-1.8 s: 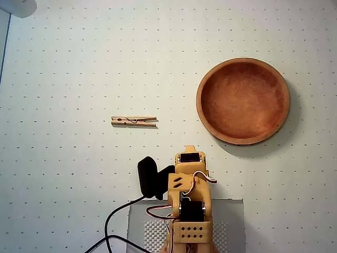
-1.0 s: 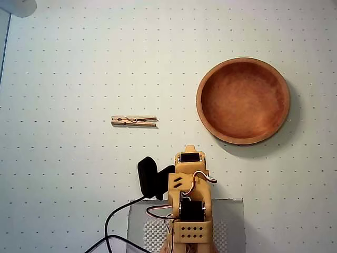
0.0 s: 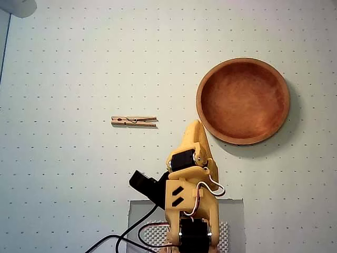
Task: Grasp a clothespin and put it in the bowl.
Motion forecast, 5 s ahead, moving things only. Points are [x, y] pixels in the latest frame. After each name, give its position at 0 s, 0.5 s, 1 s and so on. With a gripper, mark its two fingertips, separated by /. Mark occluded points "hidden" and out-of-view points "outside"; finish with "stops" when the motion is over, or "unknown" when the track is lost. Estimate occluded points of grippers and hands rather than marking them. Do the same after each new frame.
gripper: [197, 120]/[196, 120] [197, 131]/[197, 131] [192, 138]/[192, 138] [168, 127]/[168, 127] [156, 105]/[155, 106] [147, 107]/[147, 107] [137, 105]/[137, 106] [140, 100]/[140, 101] [150, 93]/[149, 93] [143, 93]/[143, 94] [146, 112]/[145, 112]

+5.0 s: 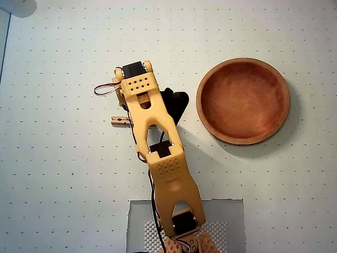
wooden clothespin: [134, 122] [134, 122] [134, 122] [134, 122] [134, 122] [134, 122] [134, 122] [134, 121] [134, 121] [134, 119] [134, 112]
gripper: [146, 112]/[145, 112] [146, 113]/[146, 114] [145, 113]/[145, 113] [145, 113]/[145, 113] [145, 113]/[145, 113] [147, 113]/[145, 127] [146, 113]/[143, 129] [146, 108]/[143, 124] [142, 111]/[140, 127] [137, 113]/[137, 119] [139, 112]/[138, 118]

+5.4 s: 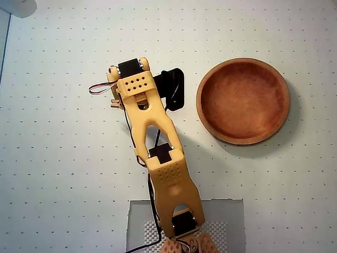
gripper: [138, 102]/[138, 108] [144, 108]/[142, 115] [180, 110]/[175, 116] [219, 119]/[213, 123] [229, 122]/[222, 125] [243, 117]/[236, 118] [258, 123]/[250, 123] [255, 118]/[248, 118] [258, 105]/[251, 105] [246, 117]/[239, 117] [243, 118]/[235, 119]

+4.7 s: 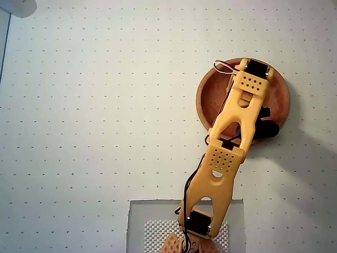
gripper: [243, 118]/[236, 119] [244, 119]/[232, 120] [244, 117]/[233, 118] [240, 87]/[240, 87] [195, 103]/[195, 103] [183, 67]/[183, 67] [203, 98]/[203, 98] [201, 114]/[201, 114] [195, 122]/[195, 122] [194, 133]/[194, 133] [189, 147]/[189, 147]

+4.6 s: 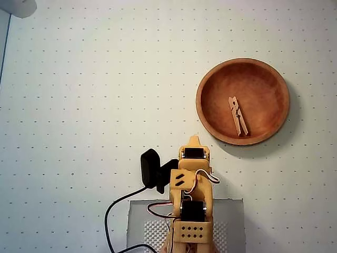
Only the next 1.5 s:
gripper: [194, 137]/[194, 137] [189, 147]/[189, 147] stops

